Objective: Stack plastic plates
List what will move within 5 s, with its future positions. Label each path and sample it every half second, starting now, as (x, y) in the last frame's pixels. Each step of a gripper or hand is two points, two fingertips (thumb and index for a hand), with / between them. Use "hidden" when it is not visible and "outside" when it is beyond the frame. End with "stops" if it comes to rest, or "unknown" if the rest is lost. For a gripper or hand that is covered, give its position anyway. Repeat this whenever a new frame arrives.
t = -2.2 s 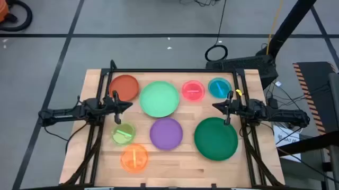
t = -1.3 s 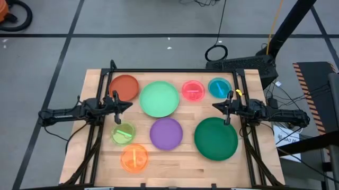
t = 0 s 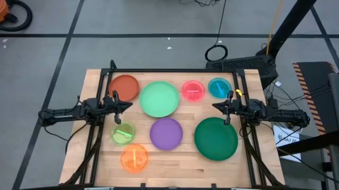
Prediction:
robot's left gripper: (133, 105)/(133, 105) (133, 105)/(133, 105) (132, 102)/(132, 103) (126, 97)/(126, 98) (120, 90)/(121, 90) (127, 87)/(127, 87) (129, 88)/(129, 89) stops
robot's right gripper: (213, 105)/(213, 104) (213, 105)/(213, 104) (213, 105)/(213, 104) (214, 101)/(214, 100) (209, 98)/(209, 97) (199, 89)/(199, 89) (189, 85)/(189, 85) (176, 86)/(176, 85) (174, 86)/(174, 86) (173, 84)/(177, 82) (173, 91)/(177, 88)

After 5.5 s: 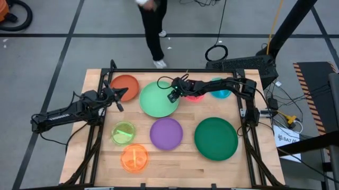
light green plate: (159, 99) (158, 99) (158, 100) (158, 101) (161, 104) (180, 120) (204, 139) (210, 139) (215, 138) stops
hand on the left: (155, 6)/(153, 10) (141, 42)/(139, 46) (153, 60)/(151, 64) (154, 59)/(153, 63) (154, 52)/(153, 56) (148, 37)/(147, 41) (143, 25)/(142, 30) (149, 28)/(147, 32) (154, 31)/(153, 34) (160, 28)/(158, 30) (165, 20)/(163, 23)
hand on the right: outside outside (193, 13)/(195, 15) (192, 12)/(194, 14) (190, 8)/(192, 9) (188, 2)/(190, 3) outside outside (190, 2)/(192, 3) outside outside
robot's right gripper: (172, 92)/(175, 90) (171, 94)/(174, 91) (170, 92)/(171, 91) (168, 88)/(168, 88) (168, 83)/(169, 83) (182, 102)/(182, 102) (203, 117)/(203, 117) (211, 117)/(212, 116) (214, 120)/(216, 117) (206, 118)/(207, 116) (204, 128)/(204, 125)

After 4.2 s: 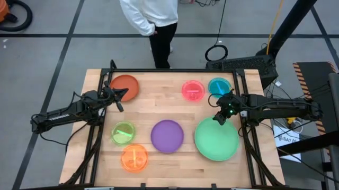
hand on the left: (157, 32)/(155, 35) (162, 24)/(160, 27) (167, 17)/(165, 20) (165, 8)/(162, 11) (153, 9)/(150, 12) outside outside outside outside outside outside
robot's left gripper: (129, 89)/(129, 89) (129, 89)/(129, 89) (130, 91)/(130, 91) (131, 97)/(131, 97) (138, 101)/(138, 102) (143, 105)/(143, 106) (143, 103)/(143, 103) (149, 103)/(149, 103) (137, 100)/(138, 100) (130, 94)/(130, 94) (129, 93)/(130, 93)
robot's right gripper: (211, 119)/(213, 116) (205, 121)/(206, 119) (201, 128)/(202, 126) (199, 116)/(199, 114) (196, 109)/(197, 106) (195, 103)/(196, 100) (195, 101)/(196, 98) (196, 98)/(197, 95) stops

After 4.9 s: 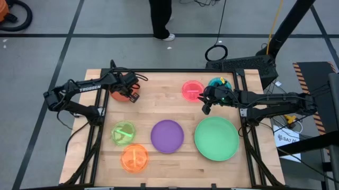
terracotta plate: (124, 88) (124, 88) (124, 88) (124, 88) (123, 88) (123, 89) (134, 91) (146, 95) (156, 98) (159, 99) (162, 102)
robot's left gripper: (129, 93)/(130, 93) (128, 92)/(131, 94) (130, 91)/(133, 93) (133, 96)/(136, 99) (134, 96)/(137, 98) (134, 96)/(137, 98) (138, 99)/(138, 99) (149, 111)/(149, 112) (156, 113)/(156, 114) (160, 116)/(160, 116) (160, 121)/(160, 121)
robot's right gripper: (197, 97)/(199, 95) (198, 97)/(199, 95) (198, 97)/(199, 95) (198, 97)/(199, 95) (198, 98)/(200, 95) (198, 98)/(200, 96) (198, 98)/(200, 96) (198, 98)/(199, 96) (186, 100)/(187, 98) (177, 101)/(179, 96) (175, 110)/(175, 105)

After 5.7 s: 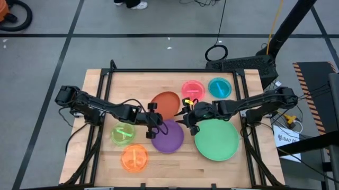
terracotta plate: (165, 106) (166, 107) (167, 109) (166, 107) (166, 106) (166, 106) (166, 106) (170, 105) (178, 101) (188, 107) (203, 119)
hand on the left: outside outside outside outside (102, 1)/(100, 3) (123, 9)/(126, 16) (152, 8)/(156, 14) (159, 4)/(163, 8) outside outside outside
robot's left gripper: (163, 121)/(163, 121) (163, 123)/(163, 123) (163, 124)/(163, 124) (165, 122)/(164, 124) (165, 122)/(165, 124) (165, 123)/(165, 124) (165, 122)/(165, 124) (164, 120)/(164, 126) (162, 116)/(161, 125) (156, 109)/(156, 118) (154, 109)/(155, 118)
robot's right gripper: (175, 120)/(174, 115) (175, 118)/(174, 113) (174, 118)/(173, 114) (174, 117)/(173, 116) (174, 117)/(174, 116) (175, 118)/(174, 117) (175, 118)/(175, 117) (175, 118)/(175, 118) (179, 116)/(179, 116) (191, 123)/(191, 122) (205, 133)/(205, 133)

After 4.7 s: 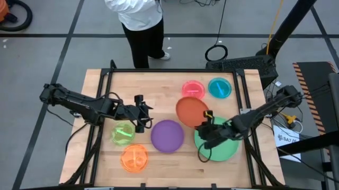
terracotta plate: (193, 112) (208, 123) (214, 126) (214, 130) (215, 136) (216, 139) stops
robot's left gripper: (153, 109)/(154, 118) (155, 109)/(156, 118) (155, 109)/(156, 118) (155, 109)/(156, 118) (155, 109)/(156, 118) (155, 109)/(155, 118) (154, 109)/(155, 118) (156, 114)/(157, 122) (159, 118)/(159, 126) (161, 118)/(162, 126) (161, 119)/(163, 127)
robot's right gripper: (195, 127)/(195, 127) (209, 136)/(209, 136) (214, 140)/(214, 140) (213, 143)/(214, 141) (212, 144)/(213, 141) (210, 141)/(211, 137) (207, 134)/(208, 130) (204, 130)/(205, 125) (201, 125)/(202, 121) stops

